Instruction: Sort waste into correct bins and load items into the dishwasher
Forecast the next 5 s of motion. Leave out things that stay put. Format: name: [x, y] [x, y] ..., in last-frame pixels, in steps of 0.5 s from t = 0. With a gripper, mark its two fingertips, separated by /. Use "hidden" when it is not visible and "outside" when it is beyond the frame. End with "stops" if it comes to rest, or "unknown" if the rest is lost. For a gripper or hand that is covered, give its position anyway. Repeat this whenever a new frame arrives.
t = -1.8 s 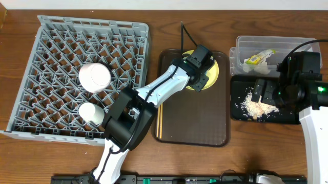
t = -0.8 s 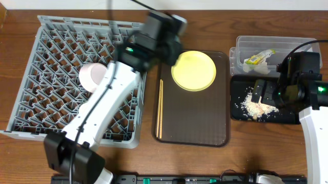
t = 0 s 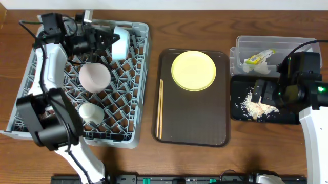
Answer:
light blue bowl: [120, 43] [119, 49] [116, 62] [114, 64] stops
left gripper: [120, 36]/[117, 40] [115, 39]/[113, 43] [107, 50]/[105, 54] [120, 51]/[120, 61] [142, 56]/[148, 67] [156, 90]/[168, 96] [160, 100]/[170, 105] stops

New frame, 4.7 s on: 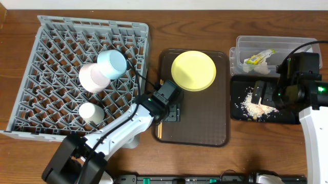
wooden chopstick: [161, 109] [161, 109] [163, 109] [164, 109] [162, 101] [159, 91] [149, 82] [143, 83] [139, 84] [140, 82] [140, 82]
left gripper: [160, 101]/[168, 104] [160, 102]/[168, 106] [161, 103]/[167, 106] [162, 104]/[166, 106] [160, 99]/[164, 101] [157, 93]/[161, 94] [146, 84]/[151, 86] [140, 82]/[145, 83] [137, 81]/[143, 83] [153, 90]/[162, 94] [158, 94]/[166, 99]

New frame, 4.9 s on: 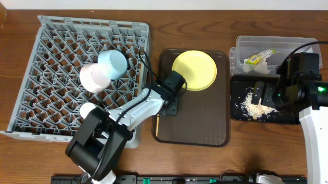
wooden chopstick: [159, 108] [159, 107] [163, 107] [162, 100] [136, 83] [134, 88] stops
yellow plate: [194, 71] [194, 71] [194, 71] [194, 71] [194, 71] [194, 71] [194, 71] [194, 71] [190, 77] [189, 82] [171, 71]
left gripper: [158, 94]/[166, 99] [159, 95]/[166, 99] [161, 96]/[165, 98] [161, 90]/[165, 93] [135, 72]/[139, 73] [133, 69]/[141, 72] [153, 73]/[161, 77] [189, 81]/[194, 88] [194, 88]/[198, 92] [196, 88]/[200, 91] [178, 71]/[181, 74]

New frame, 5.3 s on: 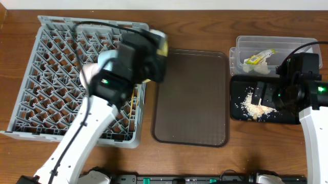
yellow plate: [151, 59] [142, 62] [138, 68] stops
left gripper: [156, 55]/[159, 59] [148, 52]/[147, 56] [133, 51]/[133, 57] [109, 63]/[114, 78] [104, 94]/[113, 108] [86, 119]/[113, 117] stops
right gripper: [279, 68]/[280, 99] [279, 68]/[280, 99] [276, 66]/[278, 97] [261, 56]/[269, 87] [250, 73]/[266, 96] [245, 115]/[274, 114] [245, 121]/[275, 120] [248, 114]/[279, 117] [243, 105]/[273, 108] [239, 106]/[269, 103] [239, 106]/[269, 103]

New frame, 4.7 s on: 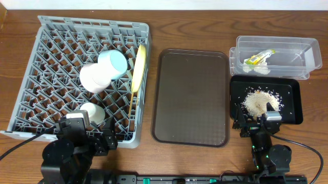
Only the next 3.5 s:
left gripper: [85, 120]/[112, 118] [86, 117]/[114, 116] [92, 107]/[120, 108] [97, 102]/[125, 104] stops

